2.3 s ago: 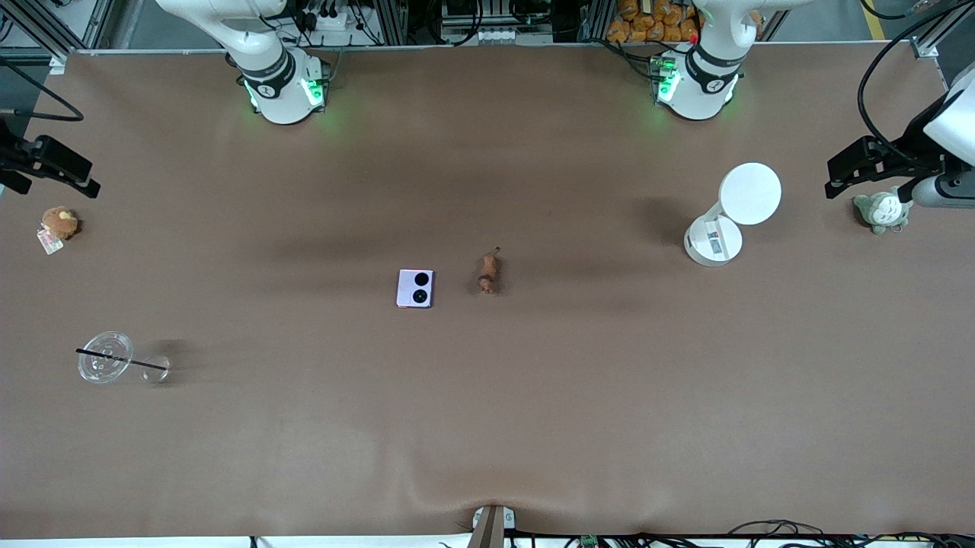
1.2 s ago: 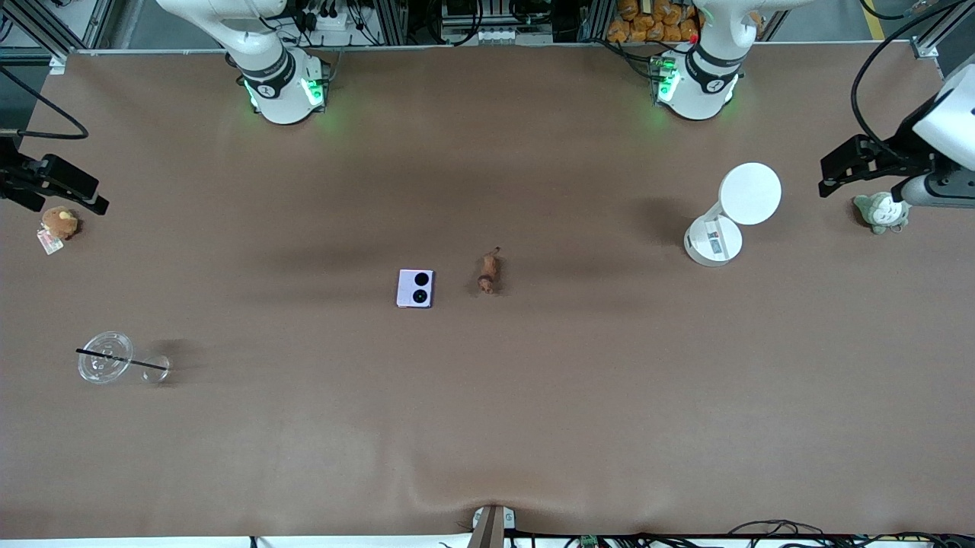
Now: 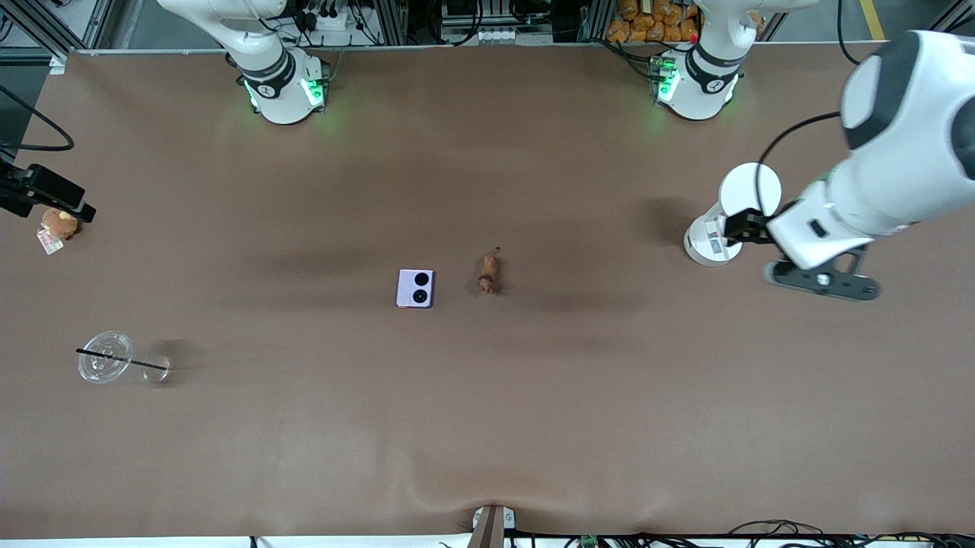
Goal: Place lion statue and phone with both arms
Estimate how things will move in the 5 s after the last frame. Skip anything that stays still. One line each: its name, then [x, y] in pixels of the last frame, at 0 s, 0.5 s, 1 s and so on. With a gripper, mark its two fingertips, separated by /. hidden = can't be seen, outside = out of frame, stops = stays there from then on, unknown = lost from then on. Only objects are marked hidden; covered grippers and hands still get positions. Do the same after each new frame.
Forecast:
robot's left gripper: [728, 243]/[784, 255] [638, 257]/[691, 275] [561, 262]/[612, 272] [500, 255]/[548, 260] [462, 258]/[505, 265] [458, 263]/[499, 271] [464, 266]/[503, 275] [473, 264]/[504, 271] [480, 266]/[493, 269] [506, 248]/[520, 251] [551, 220]/[566, 221]
robot's right gripper: [33, 212]/[91, 217] [21, 207]/[82, 212] [40, 211]/[100, 215] [59, 216]/[119, 217] [77, 228]/[135, 229] [121, 240]/[177, 237] [154, 268]/[205, 267] [200, 301]/[248, 300] [264, 313]/[311, 310] [327, 311]/[369, 311] [387, 289]/[426, 291]

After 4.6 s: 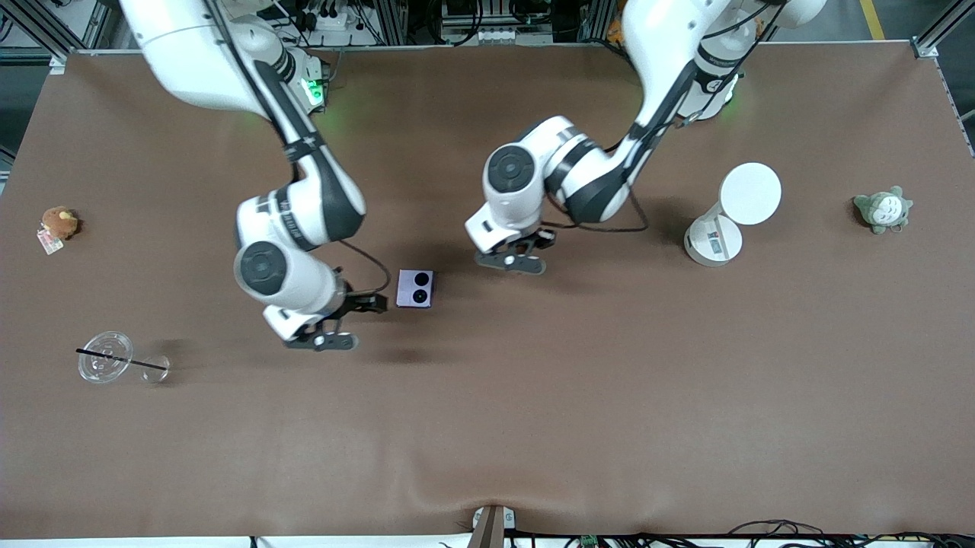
small brown lion statue: hidden [593, 227] [611, 239] [632, 246] [646, 248] stops
lavender folding phone: [414, 288] [414, 288] [414, 288] [414, 289] [395, 302] [301, 334] [253, 348] [221, 358] [214, 361] stops
robot's left gripper: [515, 245]/[528, 248] [559, 216]/[574, 217] [601, 234]/[616, 234] [625, 240]/[639, 240] [641, 242]/[655, 243] [643, 240]/[656, 242] [644, 245]/[662, 248] [645, 248]/[685, 256] [647, 245]/[690, 253] [684, 251]/[736, 255] [747, 266]/[804, 267]
robot's right gripper: [336, 308]/[378, 308] [392, 288]/[430, 290] [394, 288]/[431, 290] [398, 285]/[434, 288] [384, 297]/[417, 302] [285, 331]/[319, 337] [226, 347]/[260, 349] [202, 355]/[236, 356] [199, 359]/[233, 360] [190, 361]/[225, 362] [187, 362]/[227, 362]

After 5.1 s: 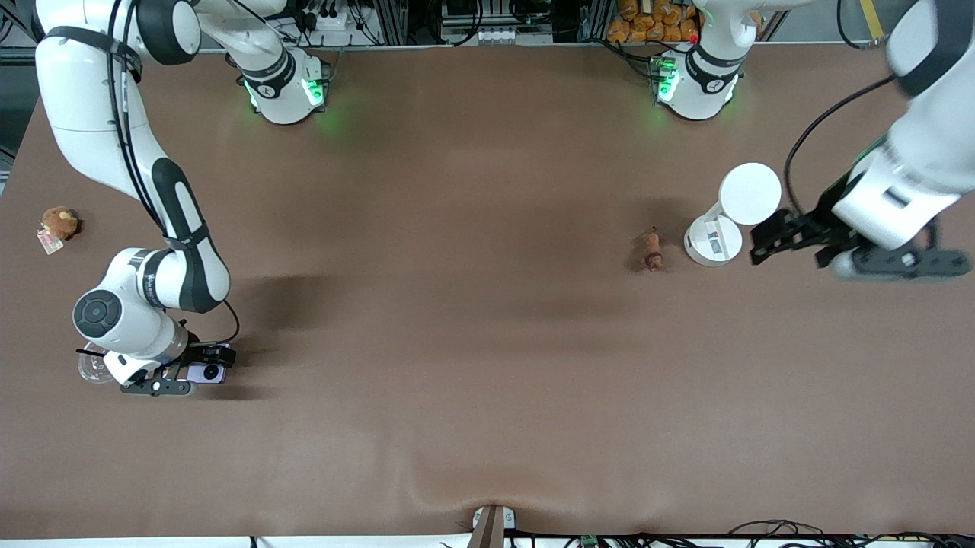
robot's left gripper: [756, 262]/[816, 263] [804, 245]/[867, 243] [801, 201]/[868, 200] [821, 187]/[891, 192] [838, 188]/[908, 195] [843, 189]/[913, 195] [851, 189]/[921, 194] [842, 185]/[912, 191] [840, 179]/[909, 184] [854, 180]/[925, 183] [851, 182]/[920, 182]
robot's right gripper: [187, 362]/[228, 363] [188, 367]/[229, 366] [174, 363]/[219, 361] [119, 313]/[171, 311] [71, 235]/[130, 233] [59, 185]/[119, 184] [51, 179]/[109, 181] [54, 177]/[113, 179] [64, 173]/[123, 174] [68, 167]/[127, 166] [56, 146]/[117, 145]

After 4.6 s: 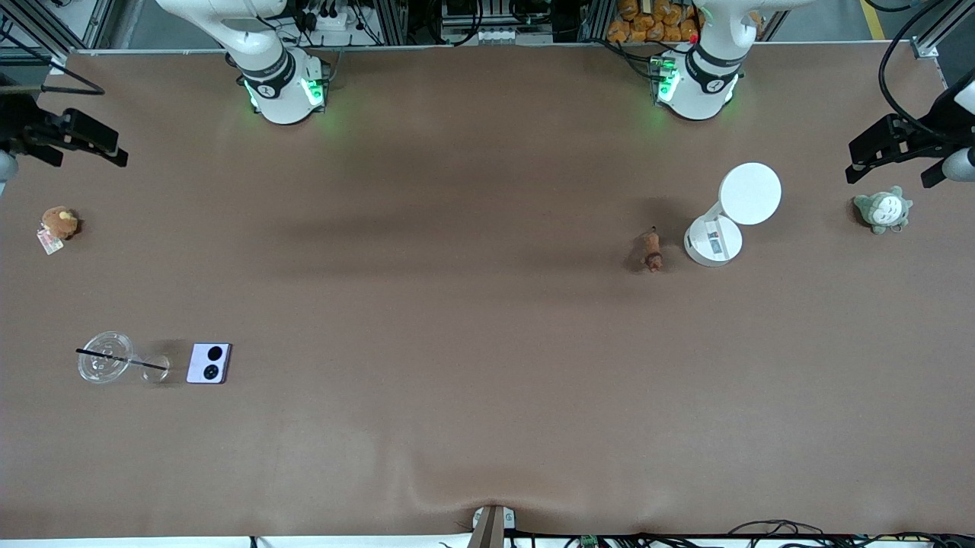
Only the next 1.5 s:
robot's right gripper: [65, 162]/[125, 161] [53, 145]/[114, 145] [47, 140]/[108, 141] [43, 124]/[103, 125]

